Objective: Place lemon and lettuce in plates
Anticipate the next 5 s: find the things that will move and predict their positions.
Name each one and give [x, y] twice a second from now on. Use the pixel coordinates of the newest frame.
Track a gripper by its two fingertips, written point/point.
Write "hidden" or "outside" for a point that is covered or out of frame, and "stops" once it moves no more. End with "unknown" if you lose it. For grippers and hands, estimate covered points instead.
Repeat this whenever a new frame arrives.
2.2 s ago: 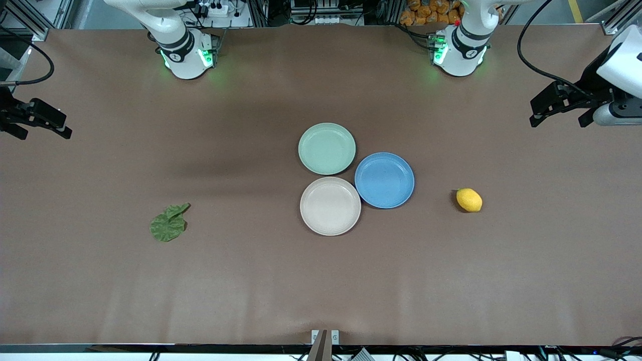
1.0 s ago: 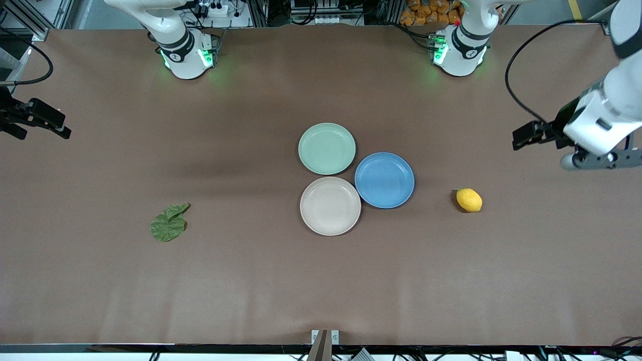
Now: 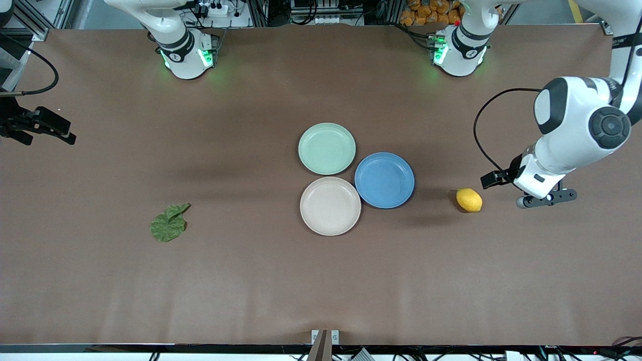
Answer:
yellow lemon: [468, 200] [468, 200] [468, 200] [468, 200] [468, 200] [468, 200] [469, 203] [465, 212] [455, 224] [430, 227] [387, 220]
green lettuce leaf: [169, 223] [169, 223] [169, 223] [169, 223] [169, 223] [169, 223] [169, 225] [185, 215] [220, 191] [259, 170] [303, 152]
robot's left gripper: [485, 186]/[514, 181] [474, 192]/[500, 184] [467, 204]/[489, 192] [464, 206]/[485, 194] [462, 206]/[484, 193] [460, 206]/[482, 193] [460, 207]/[475, 198] [466, 222]/[481, 212] [460, 235]/[474, 224] [426, 237]/[439, 224] [379, 228]/[393, 215]
robot's right gripper: [33, 141]/[73, 141] [65, 154]/[100, 154] [116, 181]/[146, 179] [138, 202]/[165, 201] [149, 211]/[172, 210] [159, 214]/[173, 213] [171, 214]/[172, 214] [171, 213]/[172, 213] [203, 185]/[204, 185] [278, 144]/[279, 145] [320, 128]/[321, 128]

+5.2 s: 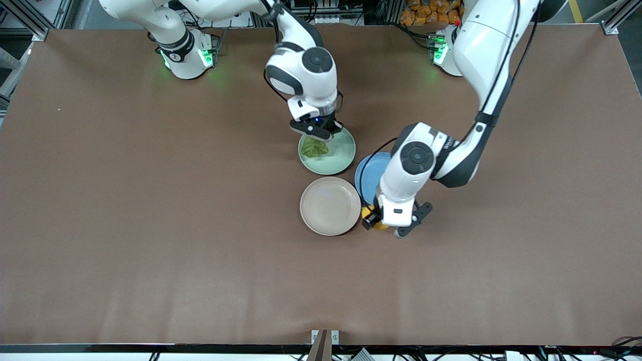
yellow lemon: [374, 218] [362, 216] [350, 214] [338, 213] stops
robot's left gripper: [369, 226]/[382, 213] [347, 225]/[361, 213] [328, 217]/[344, 205] [344, 230]/[363, 213] [420, 251]/[440, 231] [468, 240]/[493, 223] [481, 216]/[509, 203] [518, 174]/[552, 165] [542, 140]/[582, 137] [547, 116]/[592, 116] [543, 118]/[587, 118]
robot's right gripper: [324, 134]/[325, 135] [320, 140]/[337, 147] [282, 118]/[313, 126] [202, 141]/[238, 146] [123, 163]/[161, 165] [74, 165]/[112, 166] [59, 165]/[97, 167] [40, 158]/[80, 161] [19, 142]/[62, 144] [18, 133]/[60, 135] [11, 128]/[54, 130]

